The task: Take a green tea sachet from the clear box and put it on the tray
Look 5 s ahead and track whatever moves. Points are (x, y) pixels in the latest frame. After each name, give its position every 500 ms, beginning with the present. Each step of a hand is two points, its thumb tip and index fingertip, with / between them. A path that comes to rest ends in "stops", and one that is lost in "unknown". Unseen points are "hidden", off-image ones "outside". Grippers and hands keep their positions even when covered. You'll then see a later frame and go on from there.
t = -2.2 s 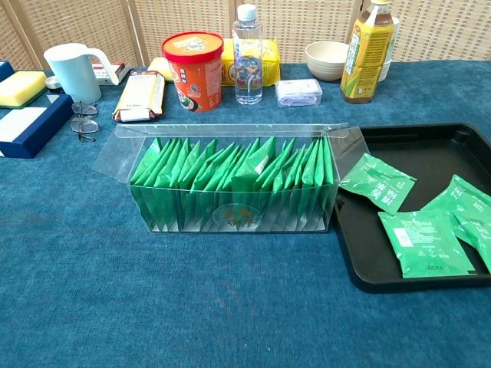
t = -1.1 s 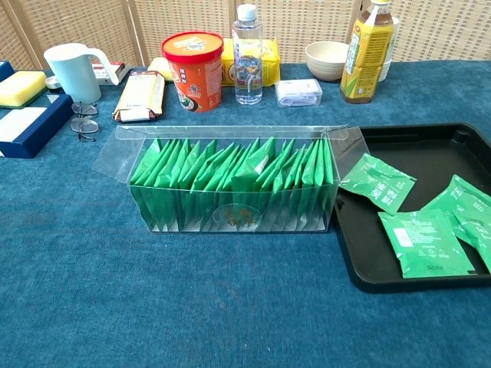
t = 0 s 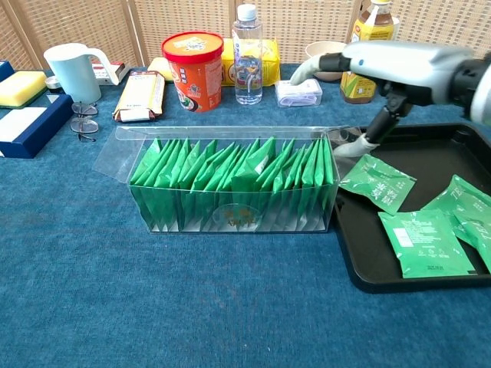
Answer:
green tea sachet: (252, 176) (250, 175) (249, 168) (253, 162) (254, 164) (251, 171) (246, 173) stops
clear plastic box with lid: (232, 178) (231, 173) (230, 163) (237, 155) (241, 152) (237, 155) (231, 159) stops
five-fingered robot hand: (336, 152)/(293, 82) (312, 126)/(289, 107) (307, 113)/(296, 112) (317, 111)/(309, 114) (321, 102)/(313, 108) (316, 97)/(309, 107) (311, 102)/(291, 104) (315, 85)/(285, 62) (353, 49)/(330, 22) (328, 79)/(309, 56) (285, 127)/(269, 107)

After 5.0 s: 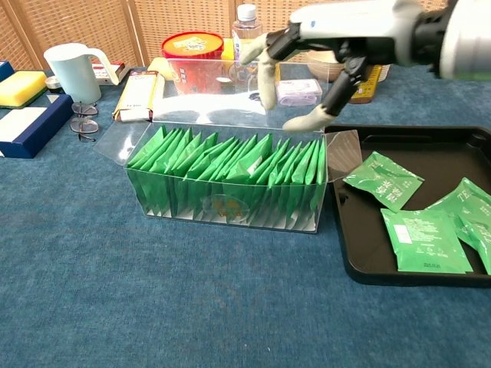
green tea sachet: (247, 171) (247, 171) (247, 171) (246, 171) (243, 170) (237, 169) (235, 168) (237, 167) (237, 167) (242, 147) (259, 103)
five-fingered robot hand: (285, 127)/(269, 107) (265, 131)/(240, 107) (260, 151)/(231, 127) (268, 160)/(238, 138) (266, 164)/(236, 143) (257, 160)/(232, 145) (251, 155)/(234, 145) (247, 150)/(239, 145) (245, 150)/(239, 145) (251, 128)/(246, 121) (272, 81)/(267, 70)

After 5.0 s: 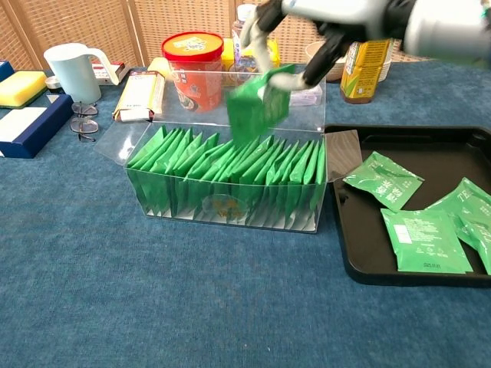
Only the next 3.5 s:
green tea sachet: (259, 103) (328, 52) (427, 70) (470, 114) (462, 160) (448, 176) stops
five-fingered robot hand: (272, 81)/(267, 70) (351, 25)/(349, 15) (456, 51)/(457, 36) (489, 102)/(489, 81) (477, 109)/(452, 83) (485, 80)/(448, 51) outside outside

